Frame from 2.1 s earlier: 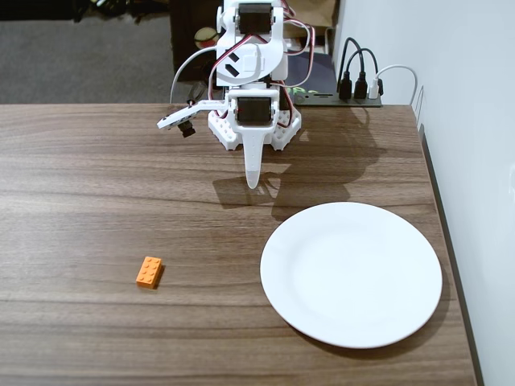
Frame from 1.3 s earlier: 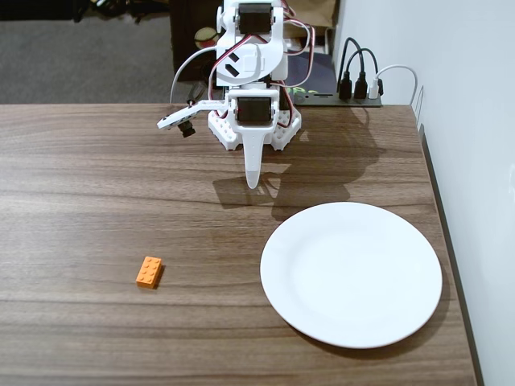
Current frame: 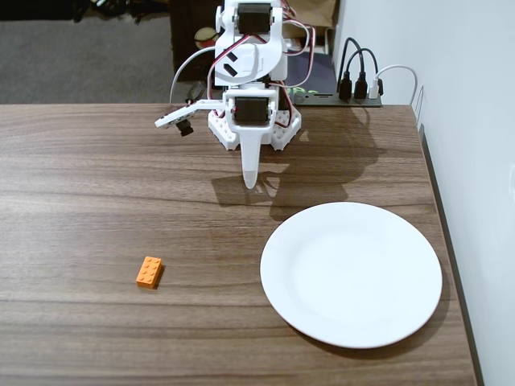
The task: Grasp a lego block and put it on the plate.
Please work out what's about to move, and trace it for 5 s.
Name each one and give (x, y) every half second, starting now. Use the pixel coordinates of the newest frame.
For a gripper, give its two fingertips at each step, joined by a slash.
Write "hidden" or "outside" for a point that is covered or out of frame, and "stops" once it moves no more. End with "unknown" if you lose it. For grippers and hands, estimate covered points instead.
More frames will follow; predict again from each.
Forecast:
gripper: (250, 187)/(250, 187) (235, 190)/(235, 191) (188, 184)/(188, 184) (139, 176)/(139, 176) (125, 178)/(125, 179) (80, 185)/(80, 185) (108, 231)/(108, 232) (146, 238)/(155, 241) (131, 235)/(151, 240) (132, 261)/(158, 267) (138, 275)/(162, 280)

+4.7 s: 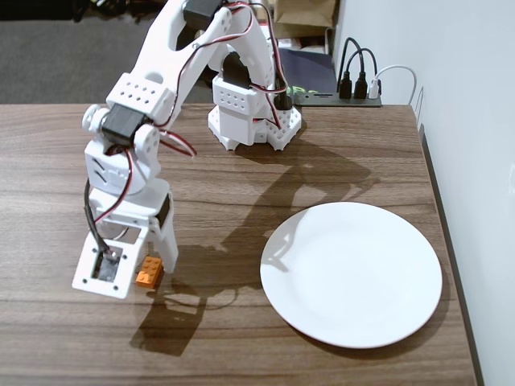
orange lego block: (149, 273) (148, 273) hidden (249, 223) (277, 222) (311, 227) (328, 233) (336, 231) (336, 238) (337, 244) (337, 244)
gripper: (133, 268)/(159, 274) (139, 277)/(150, 279) (159, 260)/(170, 262) (214, 233)/(225, 234) (275, 228)/(287, 227) (305, 237)/(317, 236) (324, 241)/(335, 238) (329, 237)/(339, 234) (327, 236)/(349, 231) (309, 218)/(328, 217) (268, 188)/(268, 188)

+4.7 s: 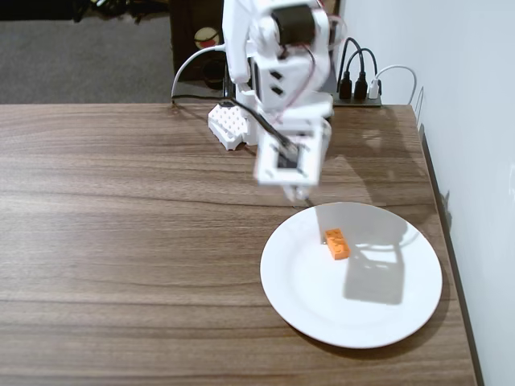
gripper: (295, 202)/(297, 202) (262, 184)/(262, 184) (237, 177)/(237, 177) (242, 177)/(242, 177) (250, 187)/(250, 187) stops

